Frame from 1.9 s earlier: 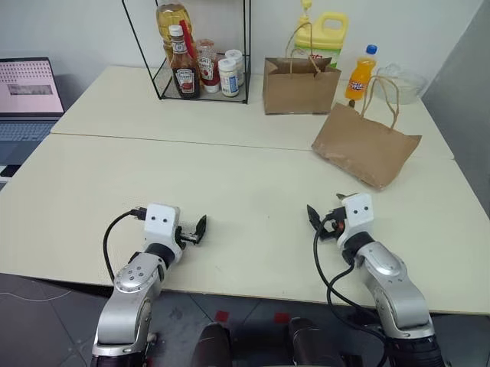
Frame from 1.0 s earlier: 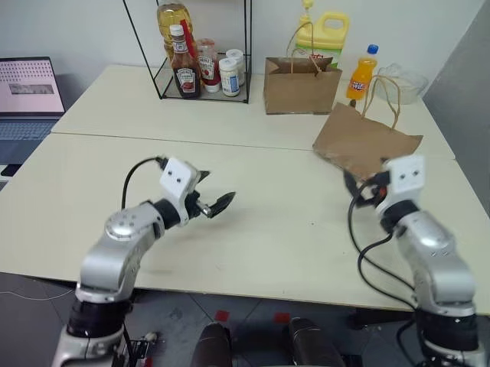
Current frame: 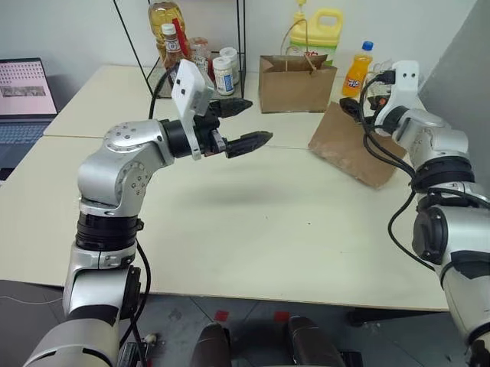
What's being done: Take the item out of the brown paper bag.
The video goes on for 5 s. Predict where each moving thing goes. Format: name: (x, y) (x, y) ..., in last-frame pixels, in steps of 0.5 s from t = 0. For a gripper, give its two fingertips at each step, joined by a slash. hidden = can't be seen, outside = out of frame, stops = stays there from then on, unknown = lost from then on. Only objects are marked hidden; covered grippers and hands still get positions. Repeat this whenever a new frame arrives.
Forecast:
brown paper bag: (361, 142) (361, 142) (340, 145) (296, 151) (252, 157) (242, 158) (240, 158) (243, 158) (246, 161) (242, 167) (241, 170)
left gripper: (273, 135)/(253, 103) (268, 138)/(247, 108) (259, 143)/(236, 116) (243, 157)/(216, 134) (226, 170)/(195, 152) (221, 174)/(189, 156) (214, 164)/(185, 143) (179, 123)/(147, 102) (186, 112)/(160, 89) (212, 144)/(200, 113) (223, 187)/(215, 152)
right gripper: (340, 100)/(372, 95) (350, 97)/(361, 94) (331, 98)/(334, 96) (283, 106)/(286, 103) (236, 113)/(238, 110) (227, 130)/(238, 111) (247, 140)/(261, 110) (276, 160)/(297, 135) (283, 171)/(311, 153) (285, 171)/(314, 156) (285, 171)/(313, 157)

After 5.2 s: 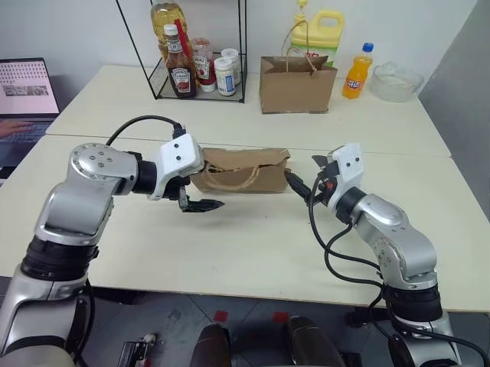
brown paper bag: (240, 171) (240, 159) (244, 156) (243, 156) (242, 173) (240, 191) (240, 202) (241, 205) (241, 205) (238, 203) (237, 203)
left gripper: (224, 203)/(215, 168) (202, 207)/(194, 170) (180, 118)/(153, 92) (220, 115)/(192, 96) (220, 157)/(201, 133) (221, 199)/(211, 169) (214, 227)/(214, 193) (211, 245)/(230, 209) (234, 249)/(244, 220) (243, 216)/(243, 213) (243, 213)/(243, 210)
right gripper: (284, 171)/(312, 157) (283, 175)/(309, 158) (283, 178)/(308, 160) (279, 181)/(305, 161) (288, 173)/(315, 156) (297, 165)/(325, 151) (300, 168)/(328, 155) (299, 186)/(324, 169) (312, 207)/(332, 180) (295, 263)/(292, 227) (277, 265)/(269, 242)

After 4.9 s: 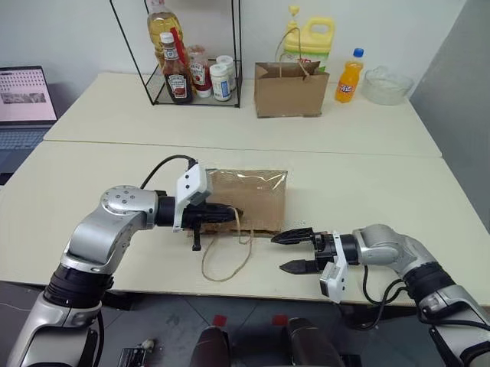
brown paper bag: (237, 203) (237, 203) (233, 203) (230, 203) (230, 203) (234, 196) (241, 192) (249, 189) (248, 189) (248, 185) (251, 184)
cola bottle with red label: hidden hidden hidden hidden hidden (240, 196) (244, 192) (250, 189) (249, 188) (249, 184) (251, 184)
left gripper: (243, 214)/(243, 211) (243, 211)/(243, 208) (243, 214)/(243, 211) (245, 214)/(245, 211) (244, 213)/(244, 210) (233, 151)/(233, 148) (236, 127)/(235, 124) (239, 123)/(238, 120) (238, 119)/(238, 116) (242, 113)/(241, 110) (244, 112)/(243, 109)
right gripper: (279, 267)/(271, 240) (265, 256)/(261, 248) (247, 252)/(238, 235) (237, 249)/(227, 232) (228, 243)/(228, 240) (241, 243)/(241, 240) (255, 247)/(254, 237) (272, 254)/(270, 233) (276, 235)/(286, 196) (221, 202)/(233, 182) (221, 193)/(232, 179)

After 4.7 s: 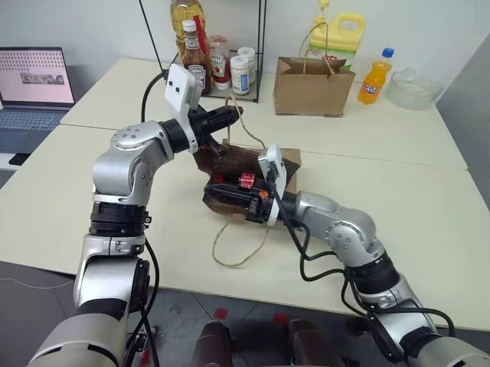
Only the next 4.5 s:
brown paper bag: (249, 184) (252, 184) (254, 184) (255, 184) (255, 180) (254, 175) (253, 169) (252, 166) (252, 165) (250, 161)
cola bottle with red label: (250, 183) (252, 184) (254, 185) (256, 187) (262, 188) (306, 193) (350, 198) (377, 201) stops
left gripper: (243, 111)/(243, 108) (244, 113)/(243, 110) (244, 114)/(243, 111) (244, 113)/(243, 110) (240, 113)/(239, 110) (243, 113)/(242, 110) (245, 113)/(244, 110) (244, 114)/(243, 111) (234, 119)/(224, 110) (205, 128)/(175, 112)
right gripper: (204, 189)/(215, 181) (232, 196)/(243, 177) (251, 201)/(261, 175) (257, 202)/(263, 175) (267, 204)/(272, 176) (310, 208)/(318, 183) (352, 212)/(364, 189) (370, 206)/(384, 180) (343, 202)/(358, 175) (315, 224)/(335, 201)

